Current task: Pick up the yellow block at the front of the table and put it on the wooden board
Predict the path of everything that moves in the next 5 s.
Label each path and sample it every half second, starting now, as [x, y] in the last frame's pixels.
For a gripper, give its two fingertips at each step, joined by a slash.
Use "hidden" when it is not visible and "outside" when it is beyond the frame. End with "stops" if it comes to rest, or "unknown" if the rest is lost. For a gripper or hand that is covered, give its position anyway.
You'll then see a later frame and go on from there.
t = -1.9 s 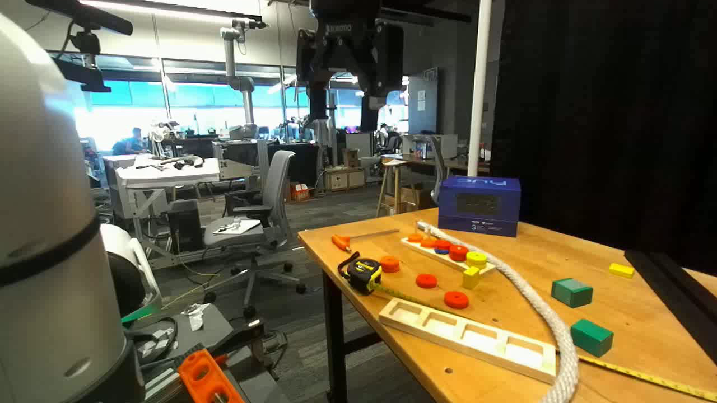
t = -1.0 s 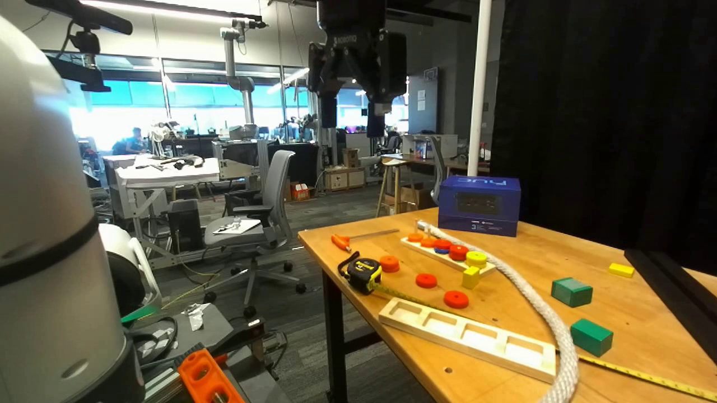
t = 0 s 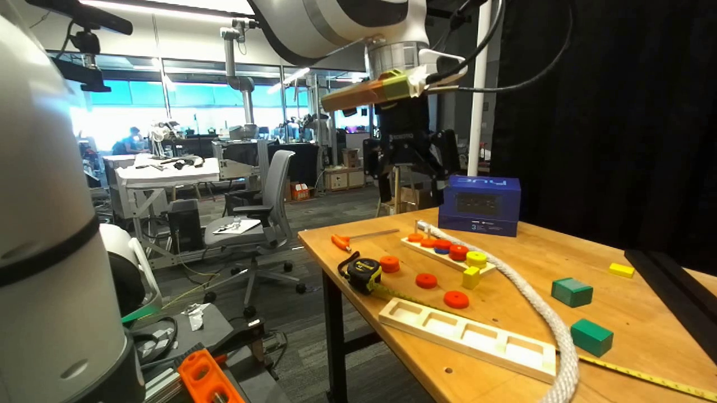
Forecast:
yellow block: [470, 278] [470, 278] [470, 278] [470, 278] [470, 278] [470, 278] [475, 278] [477, 275] [470, 256] [452, 242] [444, 243]
gripper: [436, 203]/[388, 201] [473, 230]/[423, 222] [493, 254]/[443, 239] [494, 273]/[446, 253] [500, 287]/[452, 265] [499, 293]/[454, 272] [491, 288]/[471, 279] [484, 282]/[474, 278] [481, 261]/[471, 258] [462, 249]/[452, 246] [455, 250]/[444, 247]

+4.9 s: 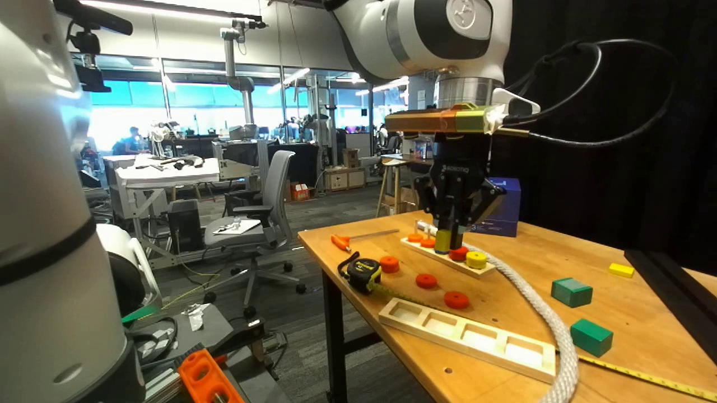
yellow block: [444, 241] [446, 250] [447, 261] [453, 278] [465, 299] [475, 312] [482, 322] [484, 324] [485, 326] [490, 330] [499, 336]
wooden board with compartments: [466, 338] [466, 338] [466, 338] [466, 338] [466, 338] [466, 338] [466, 338] [466, 338] [466, 338] [473, 340] [484, 344]
gripper: [455, 248]/[444, 244] [458, 258]/[445, 254] [457, 268]/[444, 264] [463, 286]/[449, 281] [473, 307]/[459, 301] [483, 323]/[469, 316] [489, 329]/[474, 322] [490, 330]/[476, 323] [491, 332]/[476, 325] [502, 337]/[467, 320] [523, 337]/[455, 306]

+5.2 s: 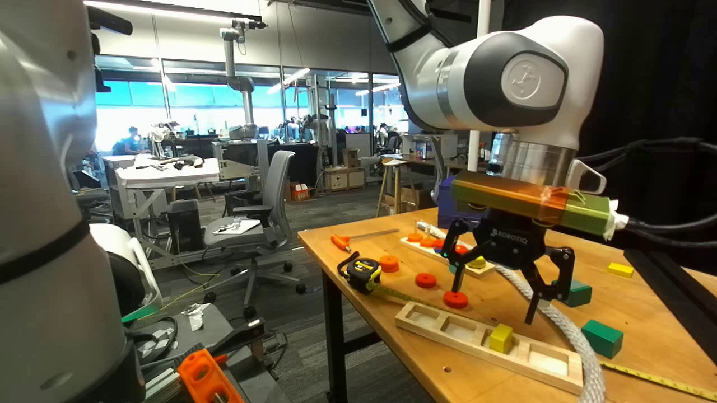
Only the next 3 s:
gripper: [525, 321]/[458, 293] [510, 241]/[448, 235] [465, 148]/[417, 161] [392, 41]/[362, 79] [381, 41]/[347, 62] stops

